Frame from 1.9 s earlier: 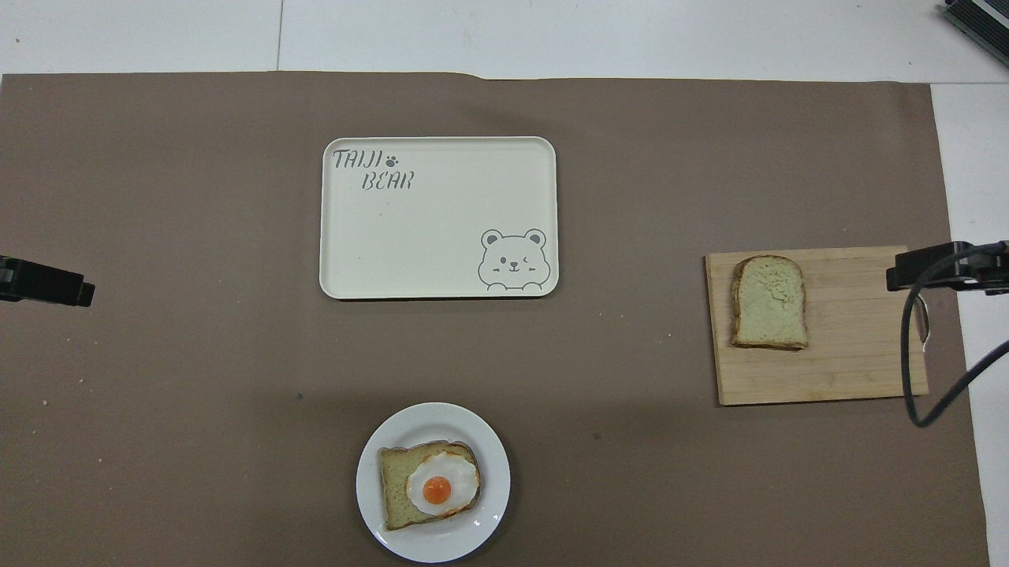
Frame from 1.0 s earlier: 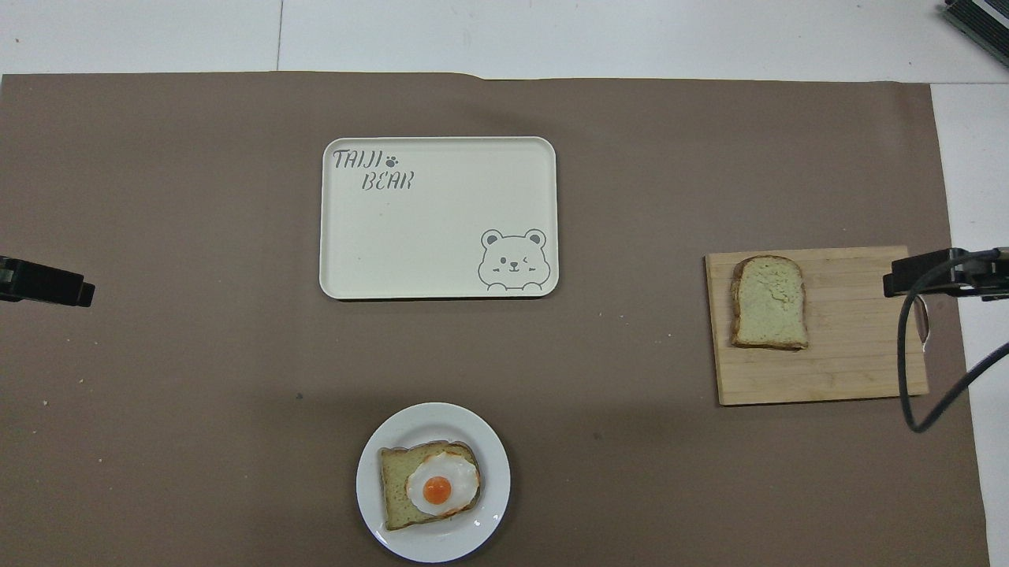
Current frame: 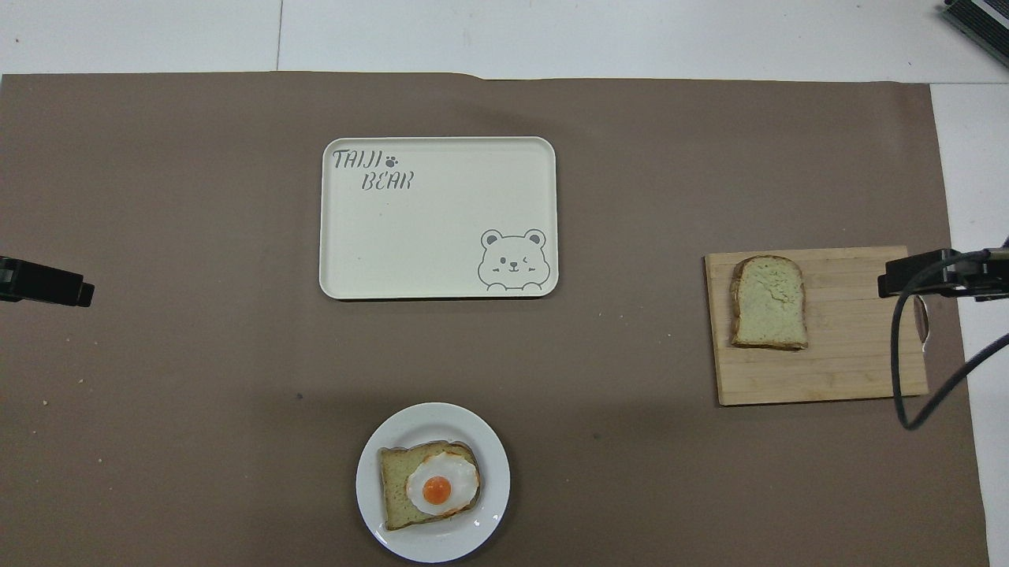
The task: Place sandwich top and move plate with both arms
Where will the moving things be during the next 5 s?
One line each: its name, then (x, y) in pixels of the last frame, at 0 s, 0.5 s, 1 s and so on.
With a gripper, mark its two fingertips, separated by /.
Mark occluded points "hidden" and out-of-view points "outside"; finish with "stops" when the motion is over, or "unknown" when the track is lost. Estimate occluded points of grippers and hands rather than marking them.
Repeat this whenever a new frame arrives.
robot's right gripper: (980, 287)/(887, 284) (979, 287)/(886, 284) (982, 275)/(890, 271) (951, 253)/(868, 248) (930, 238)/(861, 241) (889, 247)/(825, 253) (884, 248)/(821, 253) (884, 248)/(821, 253) (866, 258)/(807, 261) (834, 271)/(780, 272) (828, 281)/(775, 283)

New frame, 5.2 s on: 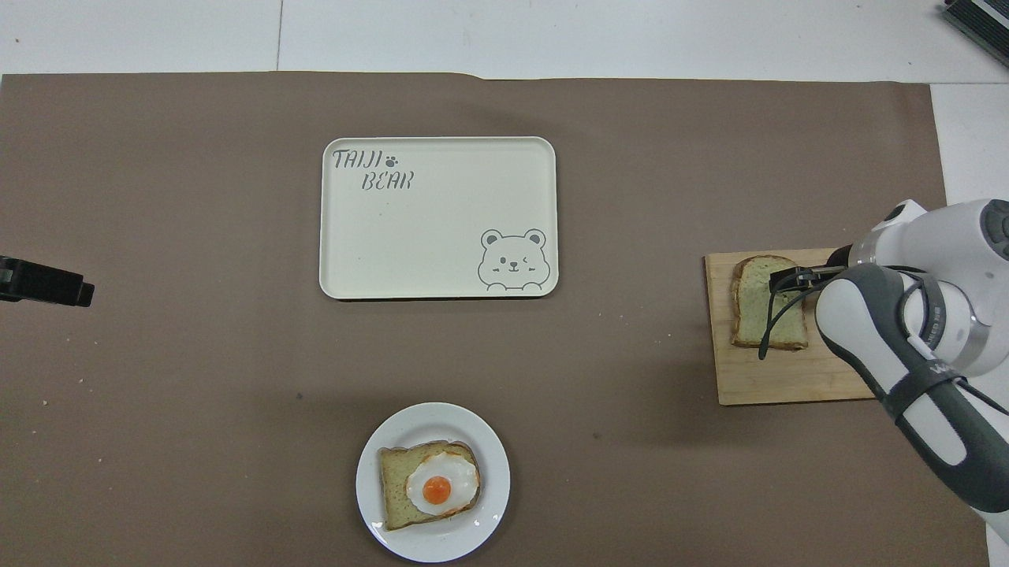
plain bread slice: (769, 302) (769, 302) (769, 302) (769, 302) (782, 298) (778, 306) (701, 333) (603, 363) (491, 396) (437, 429) (422, 453)
robot's right gripper: (829, 282)/(776, 284) (808, 284)/(778, 284) (798, 283)/(791, 283) (797, 283)/(793, 283) (811, 276)/(806, 276) (797, 285)/(792, 285) (717, 301)/(713, 302) (624, 332)/(619, 333) (512, 367)/(506, 367) (451, 422)/(445, 422) (452, 432)/(447, 432)

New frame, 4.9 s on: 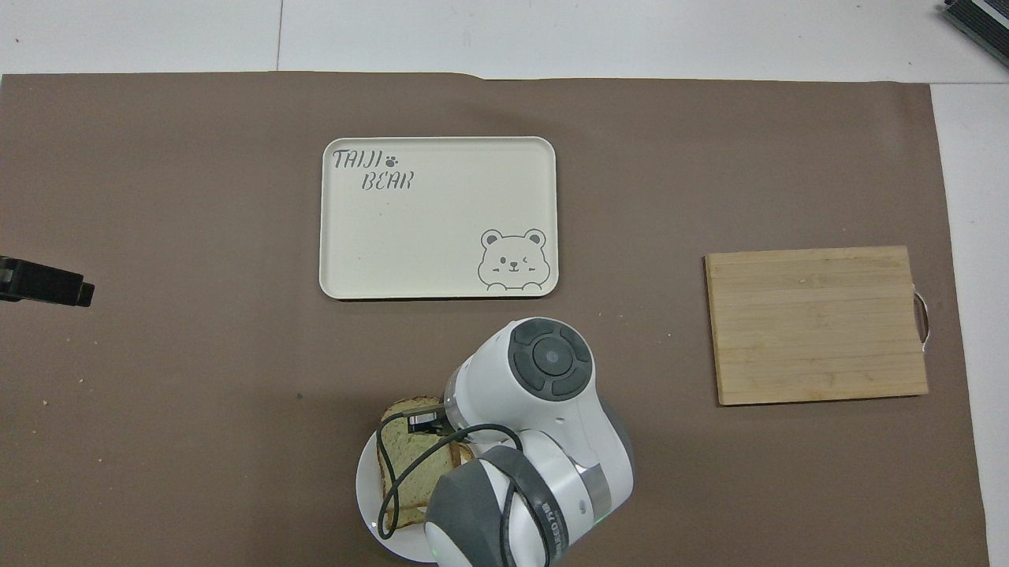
robot's left gripper: (80, 294)/outside (80, 294)/outside (80, 294)/outside (81, 295)/outside (89, 299)/outside (180, 314)/(112, 305) (284, 389)/(237, 378) (350, 443)/(321, 435) (363, 469)/(351, 465) (368, 478)/(355, 474) (374, 482)/(367, 480)
robot's right gripper: (448, 432)/(443, 432) (457, 430)/(452, 430) (465, 425)/(452, 425) (506, 391)/(448, 391) (608, 324)/(543, 321) (733, 272)/(664, 261) (845, 250)/(770, 235) (919, 256)/(838, 234) outside/(928, 246) outside/(932, 270) outside/(928, 278)

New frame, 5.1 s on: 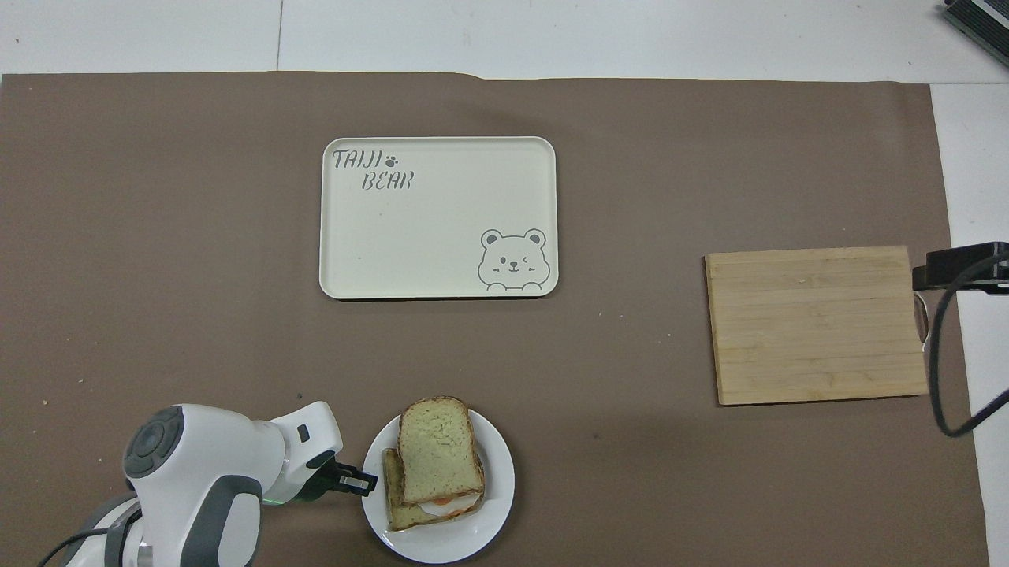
plain bread slice: (440, 452) (428, 438) (398, 395) (367, 321) (353, 242) (353, 163) (406, 171) (422, 174) (429, 183) stops
round white plate: (438, 484) (423, 472) (389, 431) (362, 360) (353, 279) (358, 198) (410, 203) (426, 206) (435, 213) stops
bread slice with fried egg: (434, 487) (418, 472) (386, 431) (357, 360) (347, 283) (351, 206) (403, 211) (418, 214) (429, 222) stops
robot's left gripper: (376, 482)/(369, 481) (356, 465)/(352, 464) (318, 423)/(316, 422) (287, 346)/(286, 346) (266, 252)/(265, 252) (289, 206)/(288, 207) (356, 216)/(355, 217) (373, 223)/(370, 225) (365, 223)/(336, 236) (301, 200)/(255, 210) (217, 214)/(152, 213)

